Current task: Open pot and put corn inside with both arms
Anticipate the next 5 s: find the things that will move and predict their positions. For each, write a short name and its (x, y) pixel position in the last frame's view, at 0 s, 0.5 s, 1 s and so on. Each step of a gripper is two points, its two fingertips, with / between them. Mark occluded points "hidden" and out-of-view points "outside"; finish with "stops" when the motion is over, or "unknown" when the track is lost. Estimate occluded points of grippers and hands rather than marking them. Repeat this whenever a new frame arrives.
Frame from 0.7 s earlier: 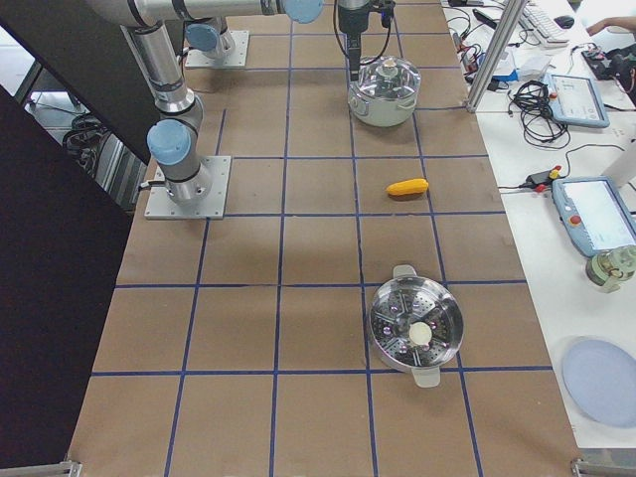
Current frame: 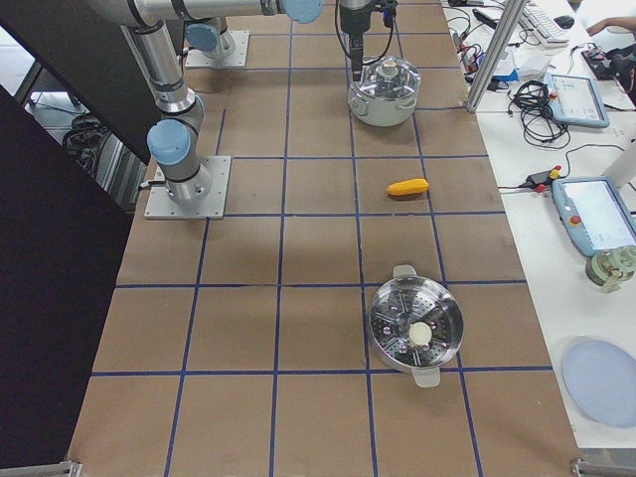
yellow corn cob: (407, 187) (407, 187) (408, 186) (409, 185) (409, 183) (404, 155) (401, 127) (398, 101) (393, 78) (389, 78) (387, 86)
left gripper: outside (375, 20)/(375, 14) (377, 30)/(377, 23) (382, 48)/(381, 41) (387, 67)/(386, 59) (388, 69)/(387, 64) outside outside outside outside outside
right gripper: (357, 81)/(357, 73) (386, 125)/(386, 116) (403, 155)/(403, 145) (409, 172)/(408, 161) (414, 188)/(414, 177) (410, 164)/(410, 152) (405, 135)/(406, 124) (402, 109)/(402, 98) (396, 86)/(395, 75) (392, 84)/(391, 74) (390, 91)/(389, 82)

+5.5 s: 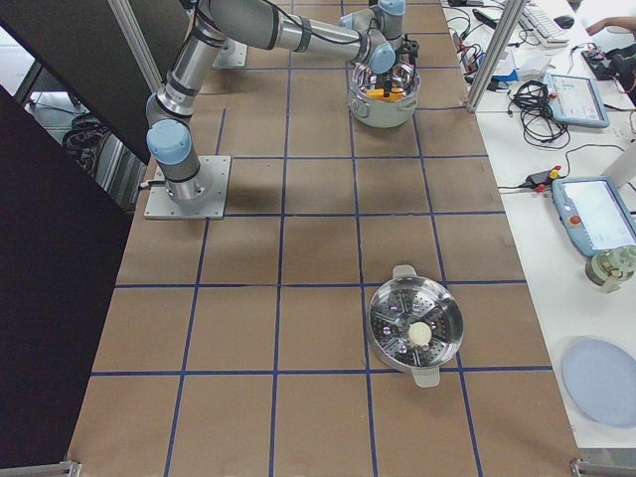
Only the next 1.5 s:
right gripper: (388, 97)/(388, 89) (382, 76)/(382, 67) (358, 74)/(359, 65) (339, 76)/(341, 67)

